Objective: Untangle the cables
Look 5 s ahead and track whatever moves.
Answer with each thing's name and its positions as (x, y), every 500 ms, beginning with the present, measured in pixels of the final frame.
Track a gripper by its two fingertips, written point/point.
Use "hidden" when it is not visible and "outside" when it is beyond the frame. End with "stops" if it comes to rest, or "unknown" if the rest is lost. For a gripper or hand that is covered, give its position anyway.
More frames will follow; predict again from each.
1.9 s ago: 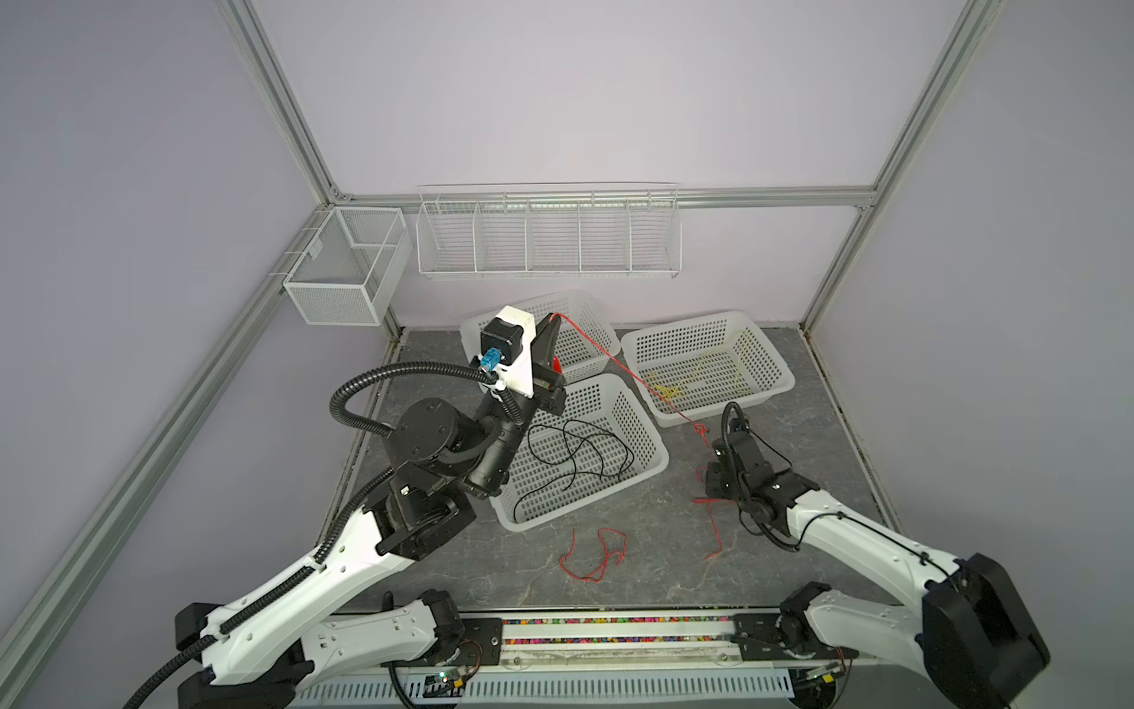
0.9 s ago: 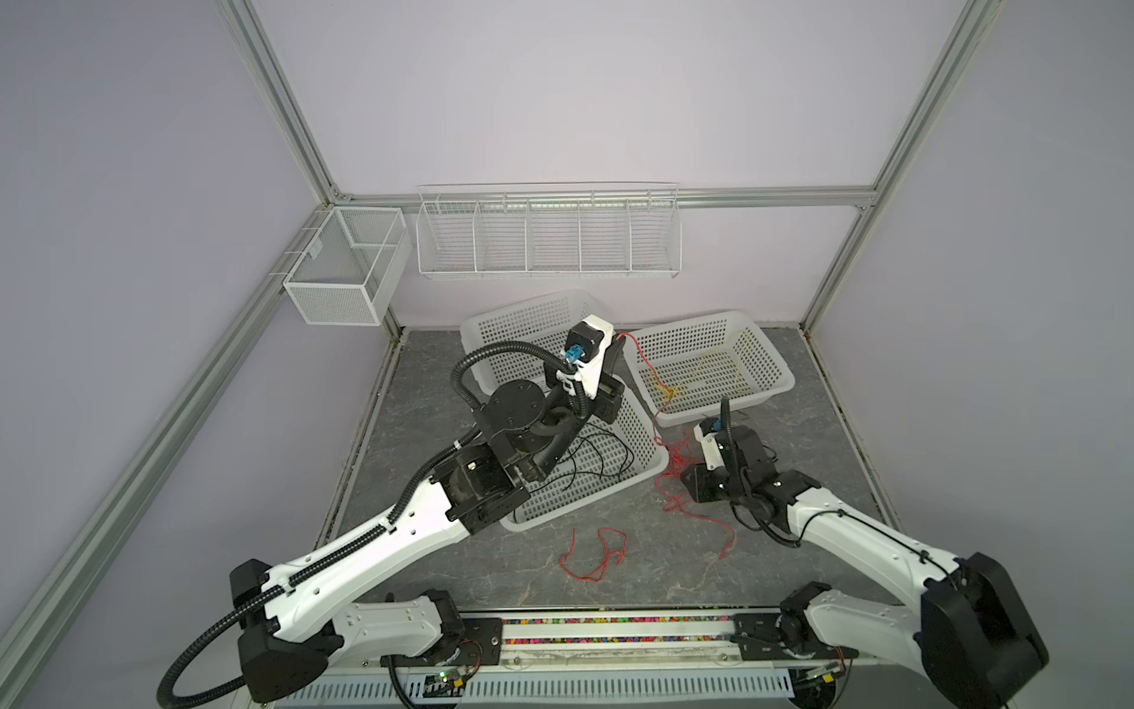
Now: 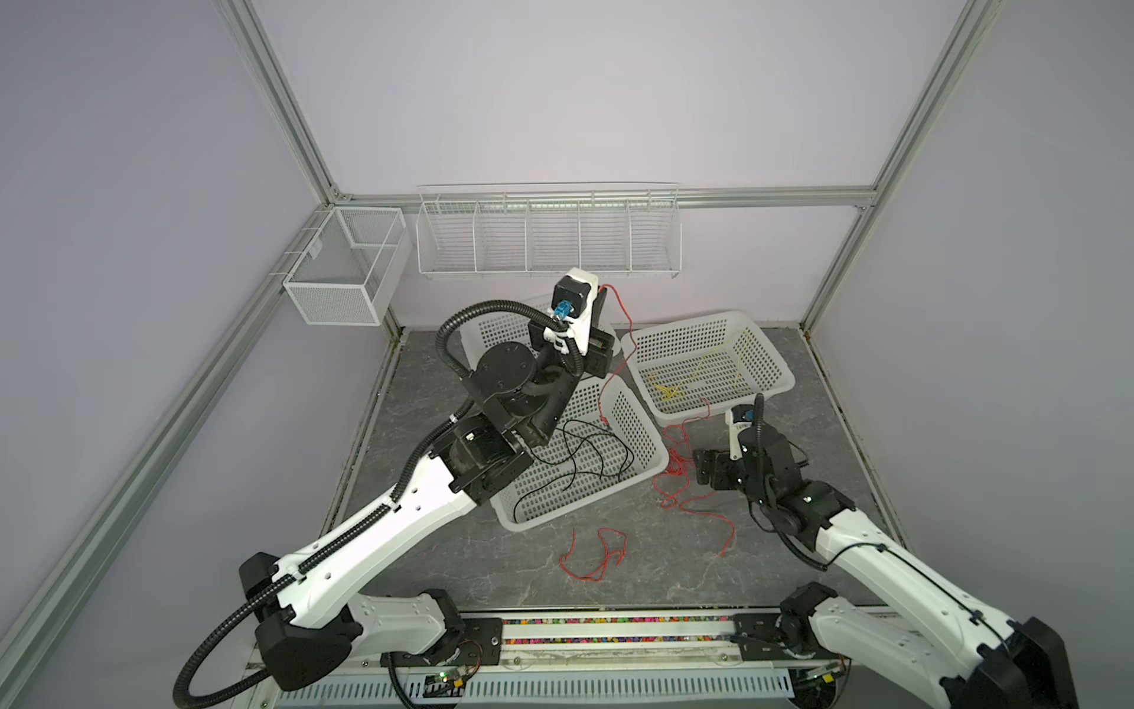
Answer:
red cable: (618, 349) (560, 299) (539, 319) hidden hidden hidden hidden (532, 358) stops
red cable: (594, 555) (594, 555) (594, 555) (594, 555) (594, 555) (594, 555) (594, 555) (594, 555) (594, 555) (594, 553) (594, 530)
left gripper: (601, 285)/(606, 289) (530, 236)/(535, 239) (527, 288)/(533, 291) (541, 326)/(546, 327) (545, 347)/(555, 347) (549, 355)/(565, 355) (571, 350)/(574, 374) (577, 383)/(577, 412) (565, 398)/(565, 428) stops
right gripper: (695, 454)/(696, 480) (694, 456)/(696, 482) (687, 456)/(689, 482) (686, 456)/(687, 482) (683, 456)/(686, 484) (675, 467)/(681, 495) (663, 491)/(677, 519) (642, 529)/(662, 555) (610, 547)/(628, 572) (606, 553)/(623, 575) (607, 551)/(616, 561)

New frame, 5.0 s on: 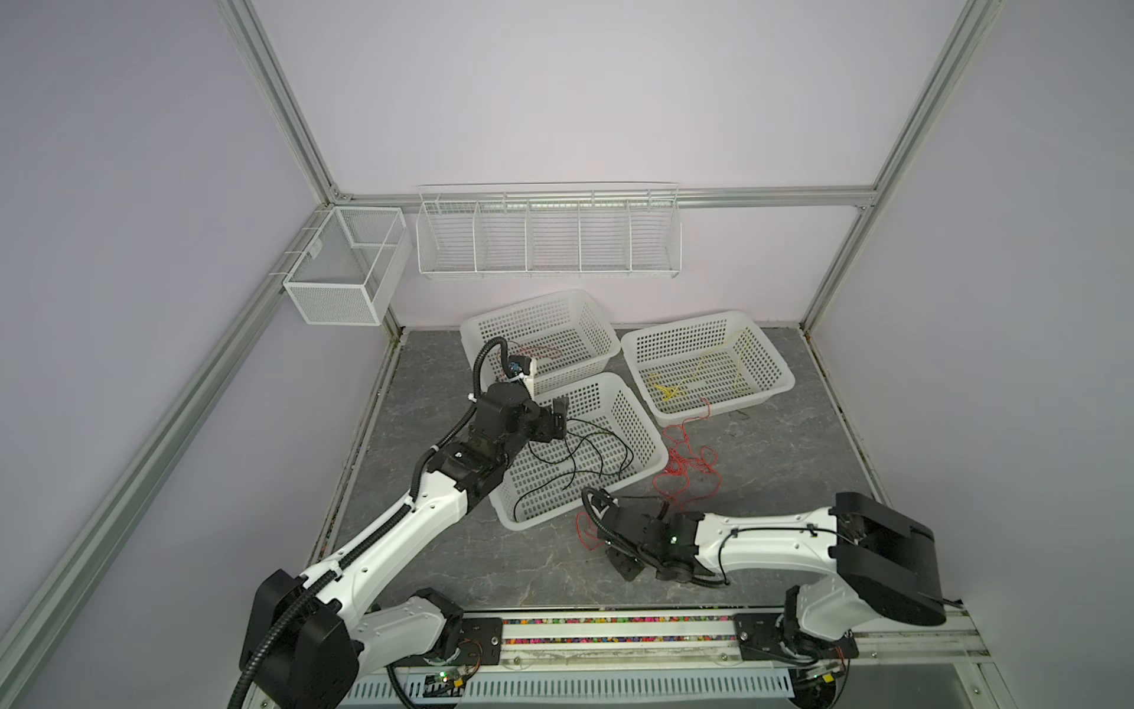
red cable: (594, 530) (597, 528) (596, 530) (594, 530) (597, 530) (623, 513) (661, 468) (657, 427) (649, 406) (629, 387) (584, 367)
left gripper: (565, 401)/(563, 434) (569, 402)/(565, 436) (572, 402)/(567, 436) (572, 402)/(567, 436) (572, 402)/(567, 436) (578, 405)/(572, 438) (621, 422)/(609, 449) (642, 423)/(644, 448) (646, 417)/(651, 430) (628, 394)/(632, 400) (593, 360)/(598, 364)
right gripper: (606, 551)/(615, 562) (620, 544)/(627, 553) (613, 555)/(629, 573) (606, 556)/(622, 573) (606, 555)/(615, 563) (634, 549)/(641, 556) (669, 509)/(675, 516) (666, 456)/(671, 462) (653, 436)/(658, 443) (649, 437)/(657, 461) (659, 443)/(664, 473)

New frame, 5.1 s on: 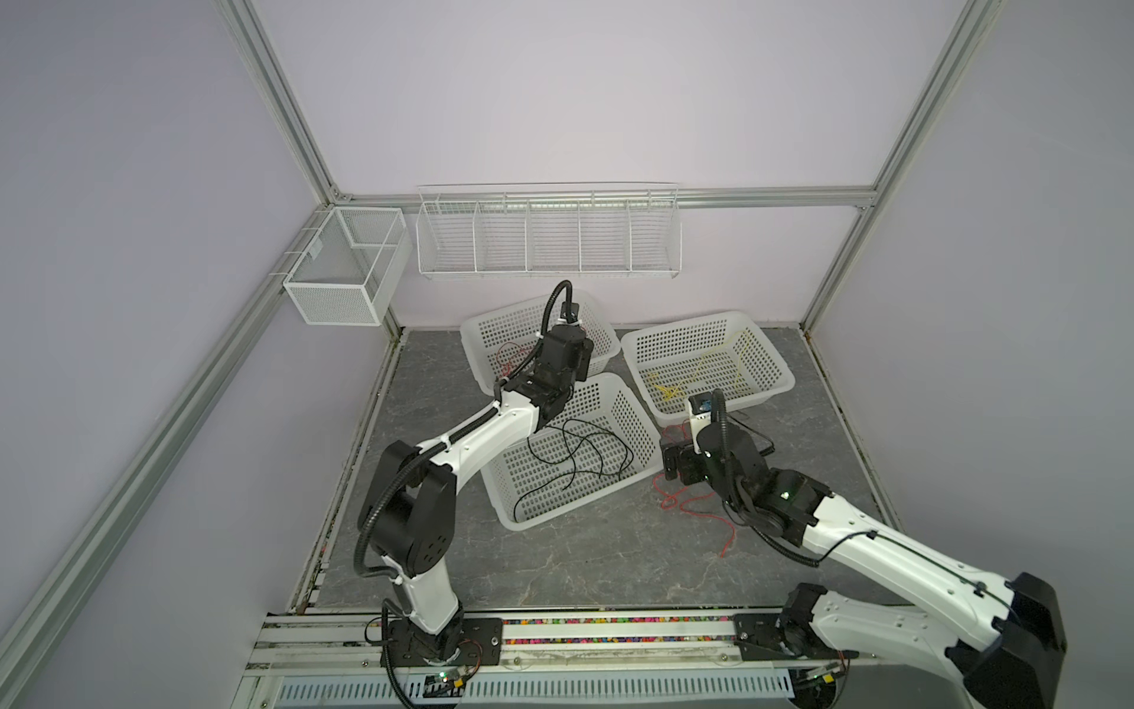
red cable: (571, 362) (540, 365) hidden hidden (528, 367) stops
red cable: (696, 505) (696, 505) (696, 505) (696, 505) (696, 505) (696, 505) (696, 505) (675, 475) (687, 475) (695, 475) (702, 472)
knotted red cable: (680, 457) (680, 457) (680, 457) (680, 457) (680, 457) (680, 457) (680, 457) (686, 441) (705, 434) (713, 433) (720, 432)
left gripper: (583, 351)/(588, 354) (560, 351)/(567, 354) (545, 355)/(556, 357) (544, 356)/(560, 358) (579, 359)/(581, 380) (633, 401)/(619, 426) (649, 418)/(631, 443) (650, 418)/(633, 443) (673, 438)/(654, 461) (691, 452)/(672, 474) (697, 457)/(683, 473)
right gripper: (663, 445)/(666, 475) (670, 454)/(674, 484) (675, 458)/(678, 486) (678, 459)/(680, 487) (687, 451)/(687, 479) (691, 448)/(691, 475) (687, 448)/(689, 466) (695, 448)/(695, 456) (719, 445)/(719, 452) (723, 445)/(724, 452) (728, 443)/(730, 450)

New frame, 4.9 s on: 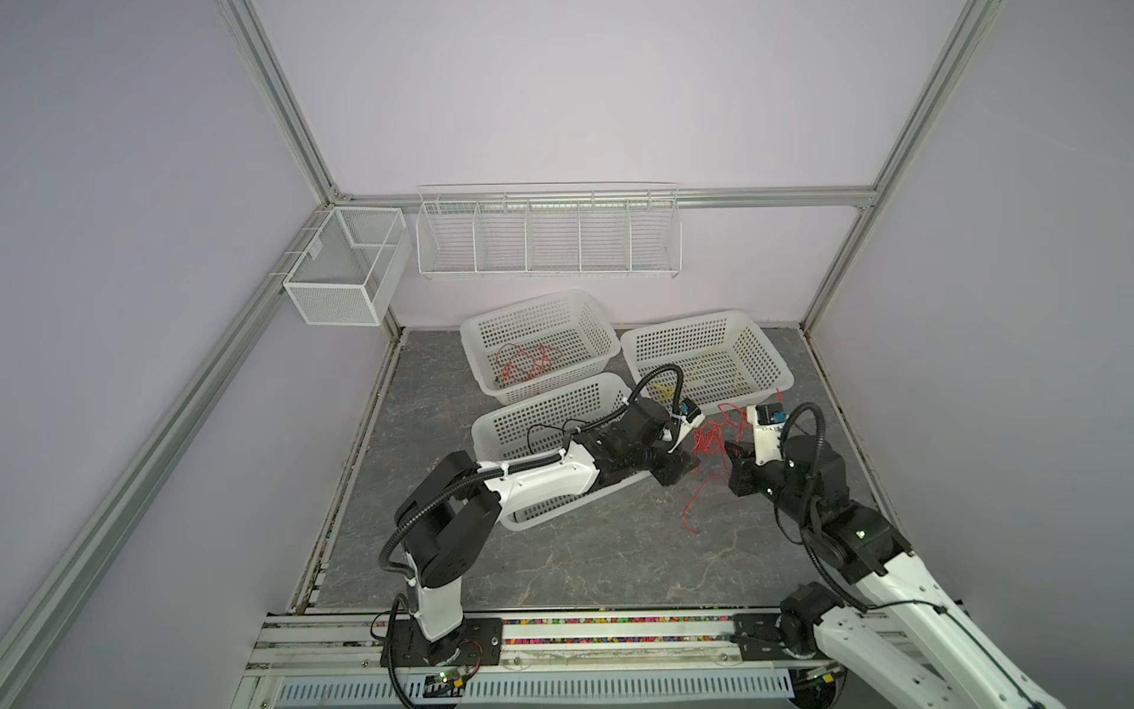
red cable: (702, 473) (703, 462) (702, 431) (642, 384) (610, 358) (557, 321) (539, 309) (555, 322) (552, 338) (551, 354) (546, 357)
knotted red cable: (719, 432) (725, 434) (738, 443) (742, 452) (734, 454) (730, 456) (728, 458) (728, 459) (728, 457) (728, 448) (710, 446)
left gripper: (700, 459)/(682, 479) (682, 444)/(679, 449) (654, 414)/(655, 419) (586, 375)/(591, 379) (549, 351)/(555, 355) (500, 313)/(506, 316) (494, 307)/(499, 310) (522, 333)/(528, 336) (519, 351)/(530, 353) (526, 354)/(534, 369) (572, 388)/(565, 414)
right gripper: (726, 443)/(728, 450) (734, 445)/(735, 452) (744, 457)/(744, 464) (747, 468)/(747, 475) (739, 470)/(739, 477) (735, 472)/(735, 479) (734, 474)/(734, 481) (733, 475)/(733, 482) (733, 473)/(733, 480) (735, 466)/(735, 473) (720, 458)/(721, 465)

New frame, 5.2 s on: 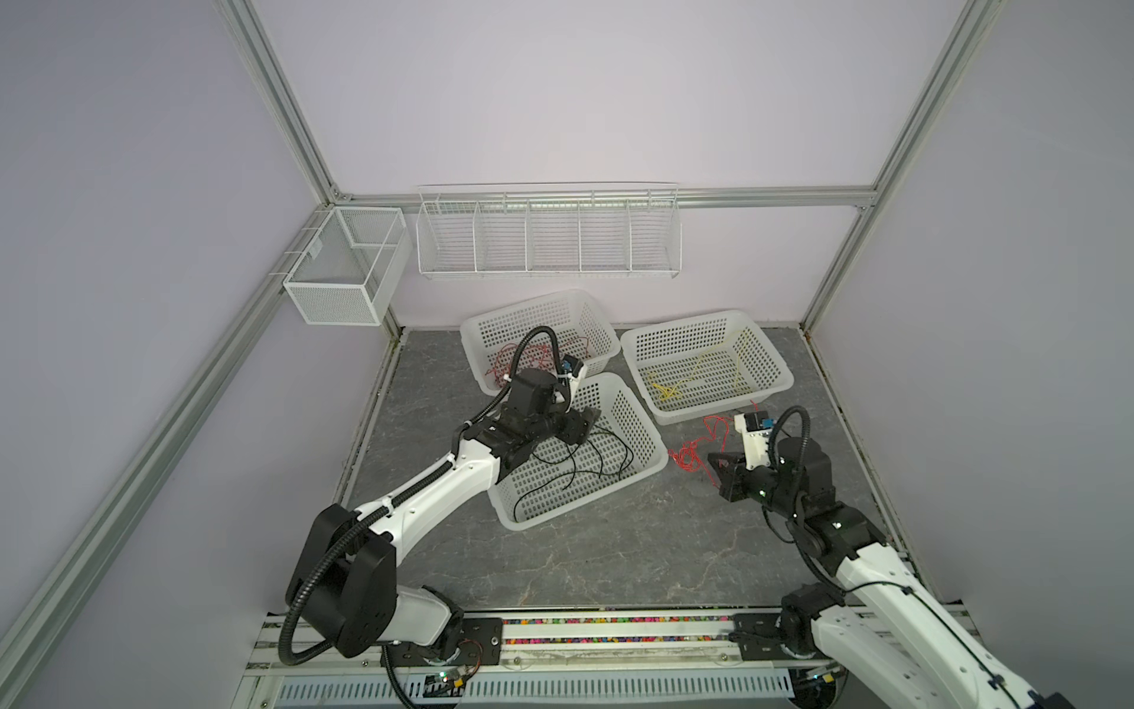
knotted red cable: (698, 448) (668, 448) (666, 435) (657, 436) (654, 439) (634, 402) (592, 346) (577, 352) (565, 358) stops
left gripper: (597, 411)/(583, 438) (649, 443)/(629, 466) (658, 449)/(639, 467) (659, 440)/(652, 448) (649, 433)/(645, 439) (618, 393)/(617, 400) (575, 344)/(580, 348) (561, 349)/(566, 351) (549, 354)/(555, 355) (551, 348)/(556, 357) (560, 333)/(560, 353)
right gripper: (709, 456)/(711, 463) (680, 454)/(682, 459) (671, 448)/(673, 453) (668, 443)/(670, 448) (681, 440)/(683, 459) (699, 442)/(702, 476) (710, 448)/(709, 482) (709, 452)/(707, 484) (706, 456)/(704, 486) (701, 455)/(700, 484) (694, 454)/(694, 483)

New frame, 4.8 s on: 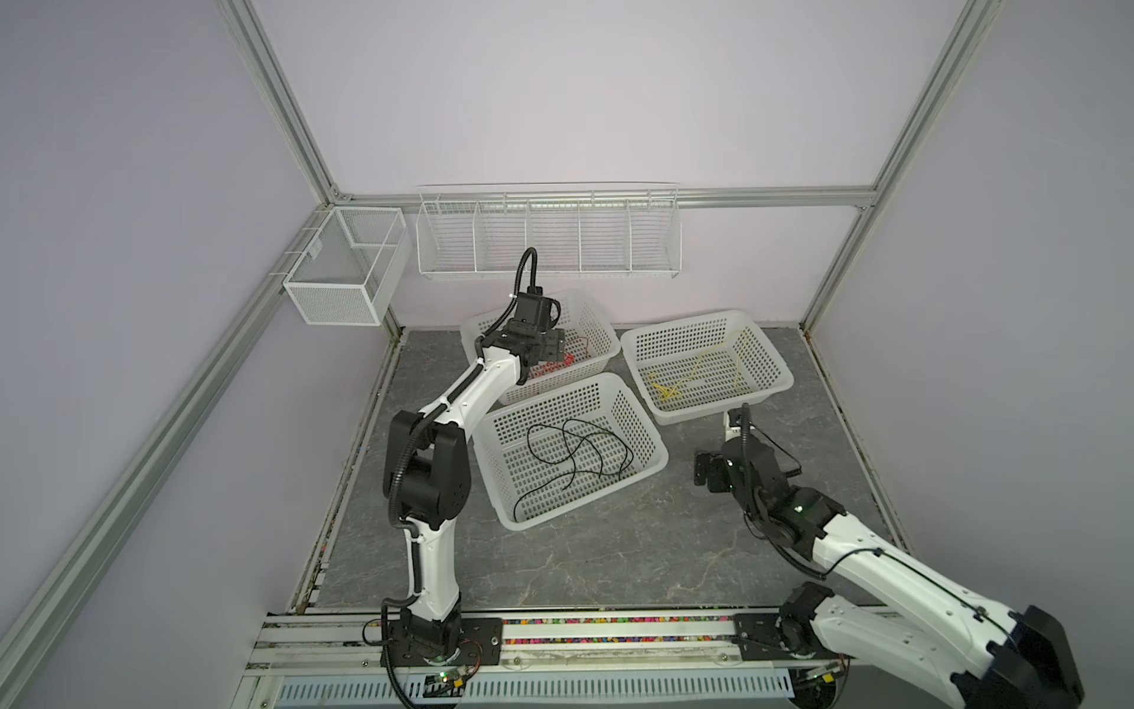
knotted red cable: (560, 360) (565, 346) (565, 338) (567, 344) (567, 347) (565, 342) (562, 342) (567, 342) (566, 336) stops
right gripper: (696, 454)/(696, 482) (691, 456)/(691, 484) (643, 413)/(649, 441) (581, 378)/(599, 406) (558, 367)/(581, 392) (565, 351)/(579, 369) (563, 349)/(571, 358) (575, 351)/(581, 358) stops

